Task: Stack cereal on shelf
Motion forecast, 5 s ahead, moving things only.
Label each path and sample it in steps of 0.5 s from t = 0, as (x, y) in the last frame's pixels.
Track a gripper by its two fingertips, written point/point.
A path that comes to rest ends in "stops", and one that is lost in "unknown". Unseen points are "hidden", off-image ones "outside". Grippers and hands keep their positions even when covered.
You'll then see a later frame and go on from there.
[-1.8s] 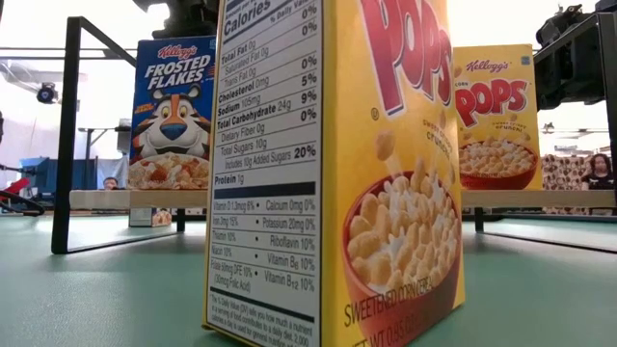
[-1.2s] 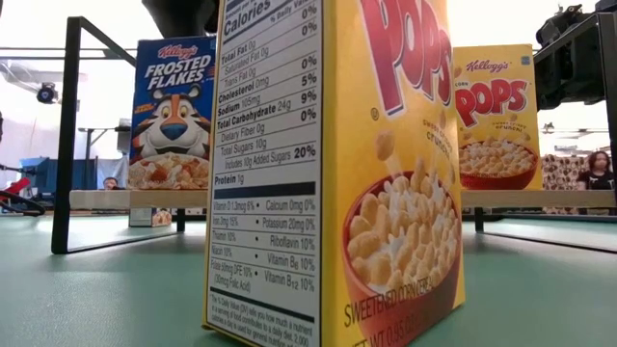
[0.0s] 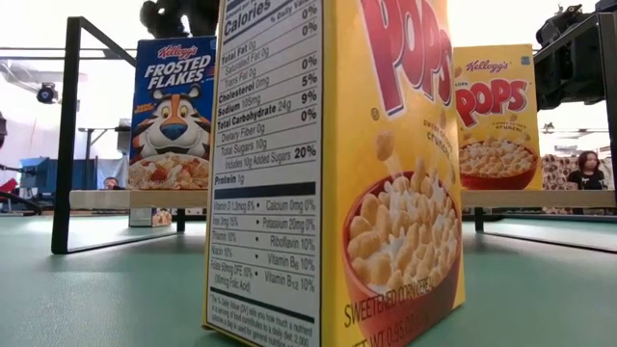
left gripper: outside (147, 148)/(193, 148) (143, 157)/(188, 157) (137, 169)/(180, 169) (136, 178)/(174, 178) (139, 181)/(169, 181) (142, 180)/(167, 180) outside outside outside outside

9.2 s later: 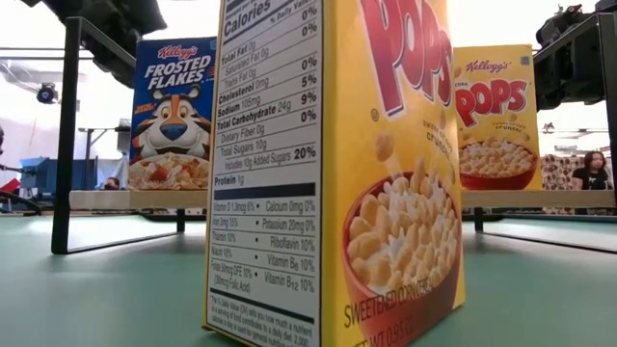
left gripper: (156, 104)/(187, 93) (157, 107)/(187, 94) (158, 110)/(187, 96) (160, 116)/(189, 101) (162, 125)/(189, 110) stops

